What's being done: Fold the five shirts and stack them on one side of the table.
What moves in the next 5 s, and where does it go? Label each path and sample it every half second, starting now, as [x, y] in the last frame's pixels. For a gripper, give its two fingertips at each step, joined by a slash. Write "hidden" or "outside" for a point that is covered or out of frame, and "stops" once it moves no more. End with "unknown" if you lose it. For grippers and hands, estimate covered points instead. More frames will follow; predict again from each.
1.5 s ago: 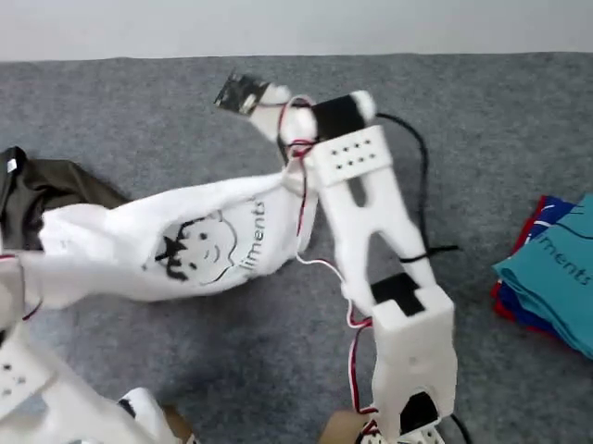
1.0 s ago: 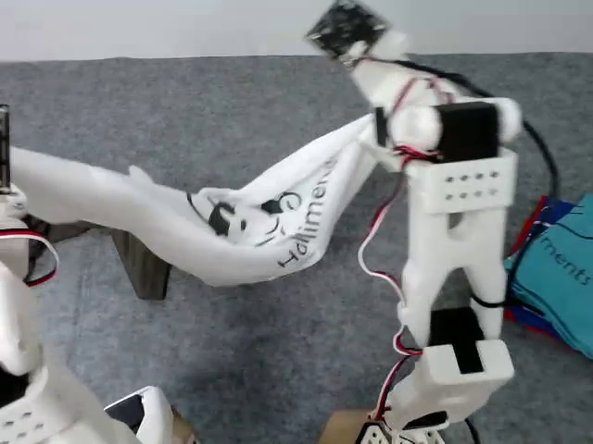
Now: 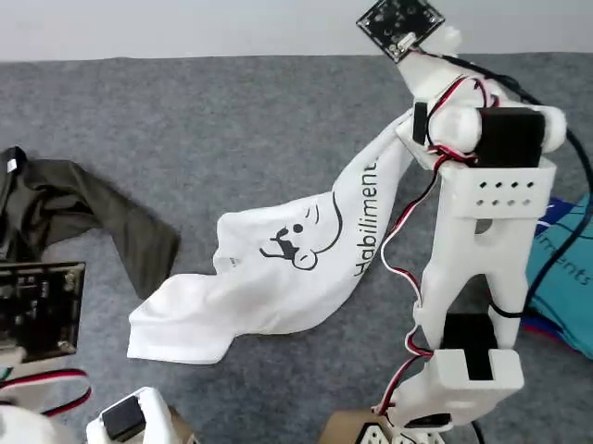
white printed T-shirt: [282, 259] [277, 264] [273, 268] [273, 264] [270, 244] [267, 224] [265, 204] [269, 182] [272, 161] [273, 168] [267, 185]
left gripper: [7, 319]/[44, 324] [73, 245]/[103, 250] [139, 171]/[162, 176] [235, 210]/[255, 217] [211, 161]/[226, 167] [186, 113]/[197, 117] [157, 71]/[165, 75] [107, 57]/[121, 63] [57, 43]/[77, 51] [52, 52]/[75, 62] [28, 76]/[54, 87]
right gripper: [450, 104]/[460, 96] [438, 118]/[448, 111] [426, 132]/[435, 125] [424, 131]/[433, 123] [436, 123]/[445, 116] [447, 116]/[457, 109] [467, 106]/[477, 99] [517, 88]/[530, 80] [567, 70]/[584, 61] [567, 90]/[586, 77] [565, 130]/[591, 113]

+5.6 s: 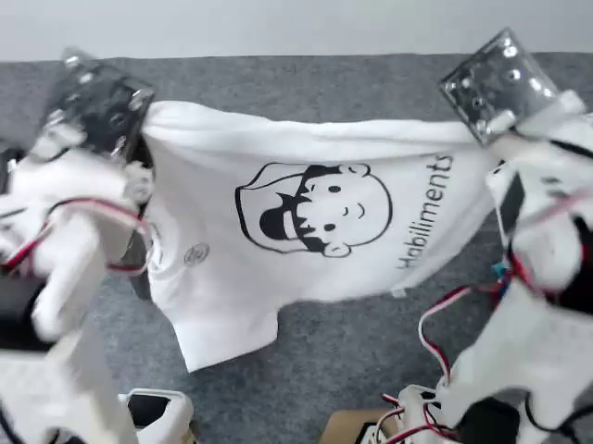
white printed T-shirt: [292, 216] [285, 218] [284, 209] [283, 205] [284, 207] [285, 205] [284, 212] [284, 216] stops
left gripper: [125, 118]/[139, 125] [158, 123]/[170, 127] [165, 109]/[176, 113] [166, 104]/[176, 108] [175, 111]/[184, 115] [183, 102]/[192, 105] [175, 114]/[192, 125] [166, 122]/[190, 139] [162, 128]/[187, 141] [158, 136]/[183, 148] [155, 142]/[180, 153]
right gripper: [533, 132]/[547, 123] [481, 122]/[491, 115] [448, 102]/[457, 95] [428, 95]/[437, 89] [423, 100]/[432, 93] [429, 100]/[440, 92] [429, 108]/[451, 93] [429, 113]/[456, 95] [426, 126]/[453, 108] [423, 147]/[449, 129] [426, 170]/[451, 151]

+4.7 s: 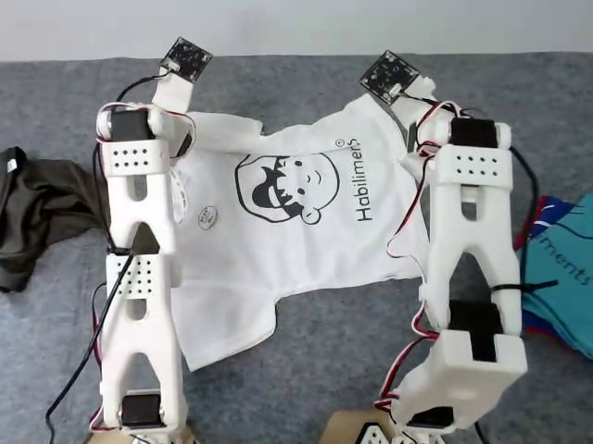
left gripper: [156, 139]/[182, 151] [154, 143]/[180, 154] [172, 205]/[181, 212] [170, 217]/[177, 223] [163, 217]/[170, 222] [155, 216]/[172, 225] [162, 207]/[176, 216] [152, 202]/[162, 208] [147, 205]/[161, 213] [121, 170]/[141, 178] [146, 146]/[170, 152]
right gripper: [423, 155]/[448, 137] [428, 179]/[452, 161] [426, 196]/[450, 179] [427, 199]/[451, 182] [429, 197]/[453, 181] [430, 196]/[454, 180] [430, 196]/[454, 180] [430, 196]/[454, 180] [430, 196]/[454, 180] [431, 192]/[455, 177] [418, 174]/[443, 163]

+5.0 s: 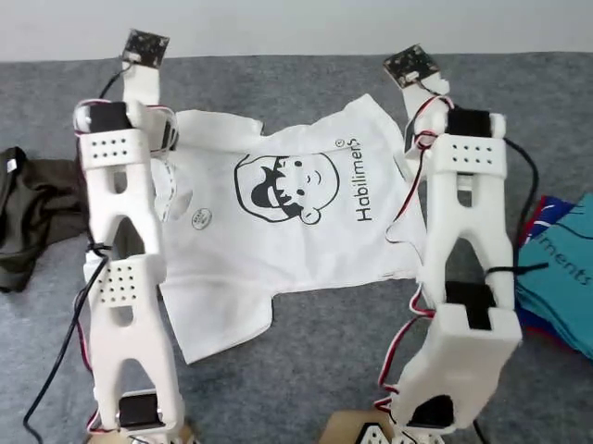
left gripper: [146, 146]/[170, 152] [152, 161]/[176, 166] [152, 151]/[176, 154] [159, 150]/[182, 156] [163, 150]/[186, 158] [154, 162]/[176, 172] [144, 209]/[161, 219] [145, 234]/[162, 245] stops
right gripper: [418, 174]/[443, 163] [406, 175]/[427, 168] [400, 158]/[418, 154] [404, 159]/[423, 153] [409, 160]/[429, 152] [426, 173]/[446, 163] [424, 242]/[438, 226] [411, 263]/[418, 244] [410, 259]/[416, 243] [414, 255]/[418, 245] [414, 251]/[418, 245]

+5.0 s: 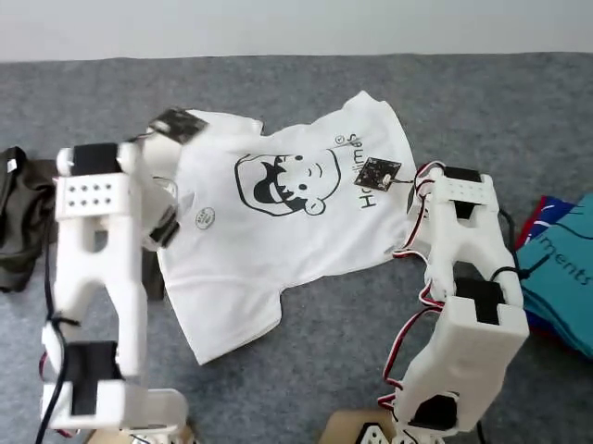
white printed T-shirt: [278, 209] [278, 209] [278, 209] [278, 209] [278, 209] [278, 209] [277, 208] [278, 194] [292, 174] [283, 196] [261, 273]
left gripper: [147, 237]/[164, 247] [178, 318]/[193, 333] [192, 346]/[208, 361] [194, 347]/[212, 363] [197, 348]/[217, 365] [197, 352]/[212, 365] [190, 353]/[196, 360] [176, 291]/[183, 298] [153, 174]/[165, 183] [83, 88]/[96, 114] [0, 157]/[0, 190]
right gripper: [414, 251]/[418, 245] [414, 251]/[418, 245] [414, 251]/[418, 245] [414, 251]/[418, 245] [414, 251]/[418, 245] [414, 251]/[418, 245] [414, 251]/[418, 245] [428, 228]/[434, 221] [466, 165]/[476, 157] [515, 163]/[535, 145] [549, 220]/[586, 196]

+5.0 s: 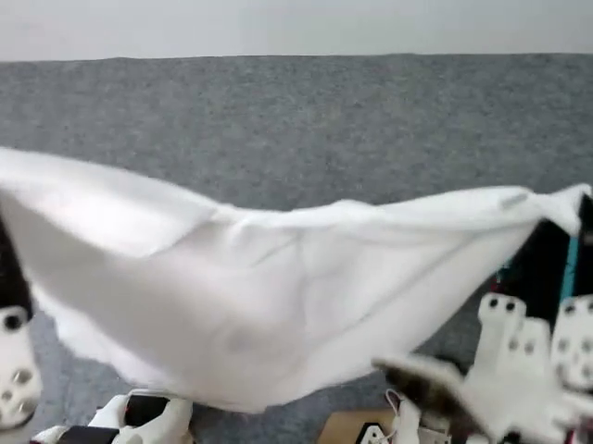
white printed T-shirt: [261, 273] [259, 315] [256, 308] [267, 267] [282, 262] [295, 255] [299, 228] [299, 205] [302, 201] [302, 203] [297, 197]
left gripper: [0, 157]/[0, 190] outside outside [26, 123]/[33, 144] [91, 106]/[101, 119] [143, 86]/[155, 92] [148, 58]/[160, 64] [170, 48]/[181, 54] [183, 54]/[194, 60] [193, 58]/[205, 63] [188, 57]/[199, 63]
right gripper: [549, 220]/[586, 196] [563, 278]/[591, 285] [549, 272]/[585, 265] [523, 232]/[553, 214] [484, 219]/[505, 202] [453, 200]/[468, 185] [457, 144]/[470, 133] [463, 105]/[474, 97] [457, 90]/[467, 82] [441, 82]/[451, 74] [424, 72]/[440, 61]

